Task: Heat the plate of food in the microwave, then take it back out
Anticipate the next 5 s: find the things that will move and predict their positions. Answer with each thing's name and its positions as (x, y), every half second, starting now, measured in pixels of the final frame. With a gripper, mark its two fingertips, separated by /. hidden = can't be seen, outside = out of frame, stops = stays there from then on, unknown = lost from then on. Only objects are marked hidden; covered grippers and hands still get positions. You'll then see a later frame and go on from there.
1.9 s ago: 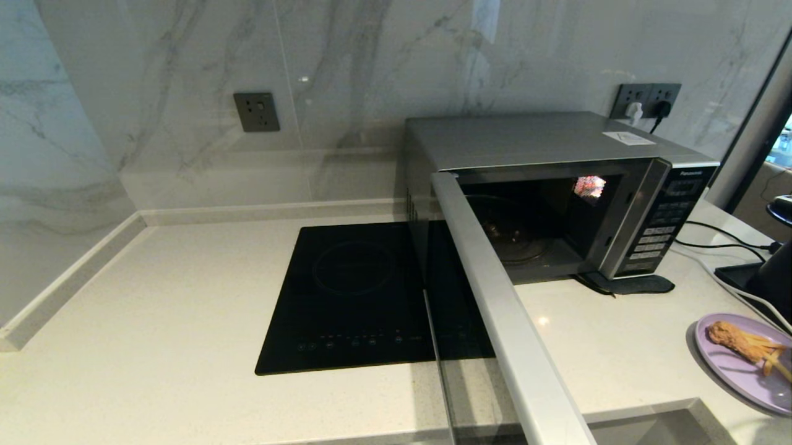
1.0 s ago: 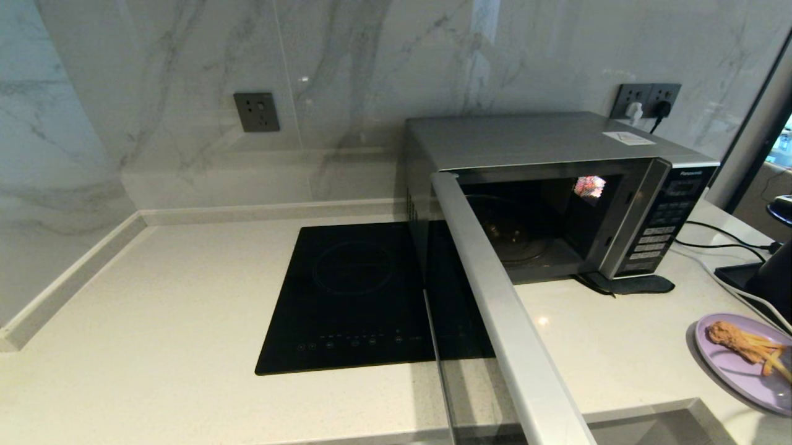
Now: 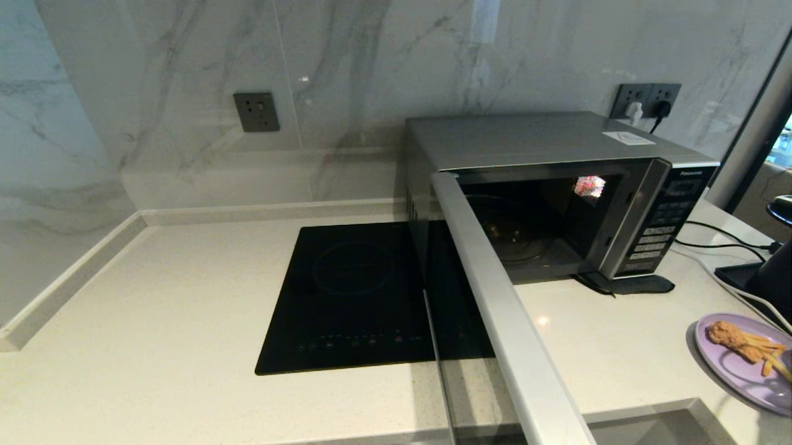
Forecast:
purple plate with fried chicken and fries: (764, 365) (766, 365) (768, 365) (770, 365) (763, 360) (760, 353) (759, 337) (750, 313) (726, 286) (661, 271) (604, 260)
robot's right gripper: outside outside outside outside outside outside outside outside outside (734, 296)/(735, 298) (668, 282)/(669, 284)

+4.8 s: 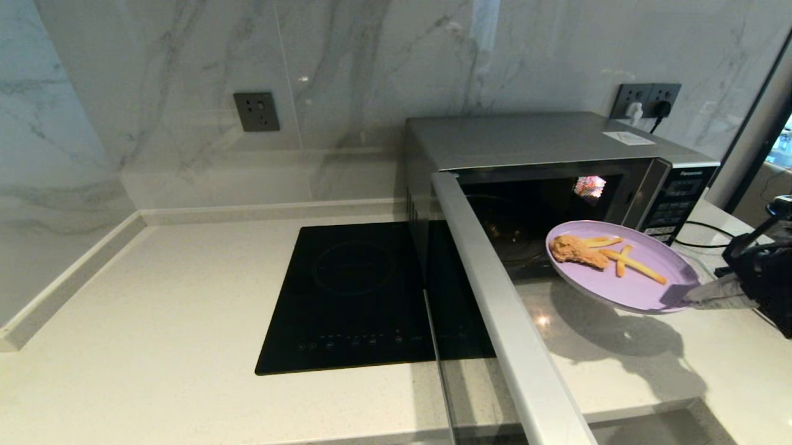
purple plate with fried chicken and fries: (622, 267) (578, 250) (539, 236) (514, 234) (504, 237) stops
robot's right gripper: (695, 291)/(696, 292) (635, 262)/(636, 264) (586, 245)/(587, 246) (556, 245)/(557, 246) (546, 249)/(547, 250) (549, 251)/(550, 251) (546, 239)/(561, 257) (551, 225)/(577, 255) (605, 251)/(655, 283) (744, 276)/(782, 293) (770, 212)/(773, 213)

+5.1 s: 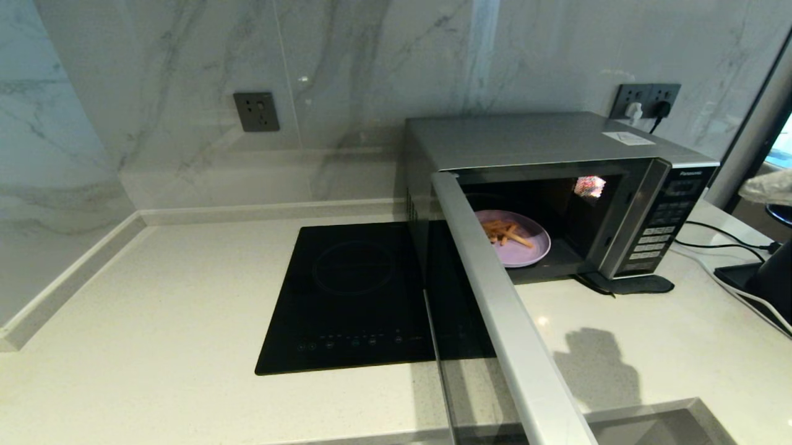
silver and black microwave door: (485, 344) (485, 344) (485, 344) (486, 344) (497, 343) (529, 341) (567, 332) (591, 309) (582, 271) (558, 242) (549, 233)
robot's right gripper: (748, 178)/(750, 179) (625, 132)/(627, 134) (481, 253)/(483, 253) (468, 324)/(471, 324) (484, 303)/(487, 303) (520, 285)/(522, 285) (558, 269)/(560, 269) (608, 250)/(610, 251) (657, 212)/(659, 212) (658, 196)/(660, 196) (642, 178)/(643, 178)

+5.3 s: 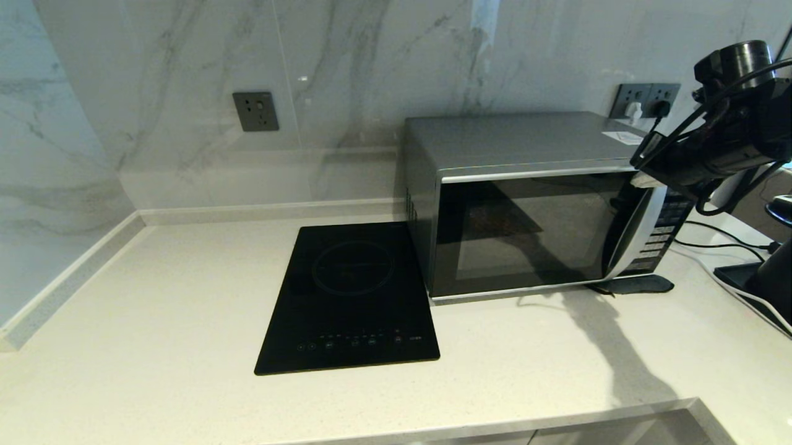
robot's right gripper: (638, 170)/(639, 171) (645, 176)/(647, 177) (734, 198)/(736, 199) (764, 207)/(766, 209) (719, 233)/(720, 234) (698, 256)/(698, 257) (675, 264)/(676, 265) (654, 264)/(655, 265) (645, 261)/(645, 261) (639, 252)/(640, 253) (639, 250)/(640, 251)

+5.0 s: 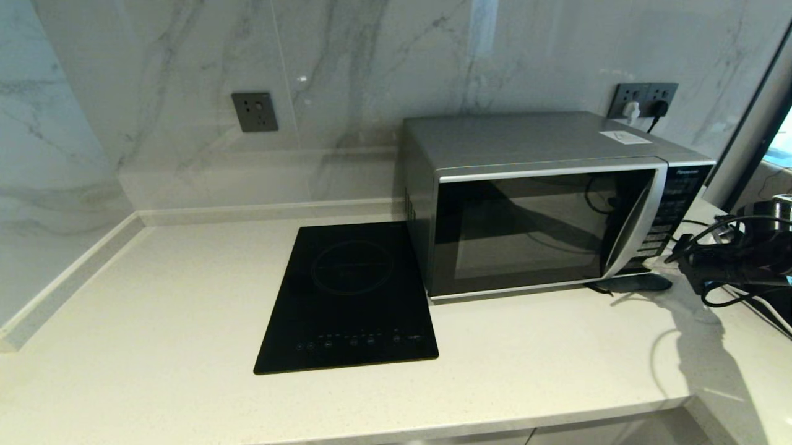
robot's right gripper: (639, 250)/(640, 251) (668, 245)/(669, 246) (739, 232)/(740, 233) outside outside outside outside outside outside outside outside

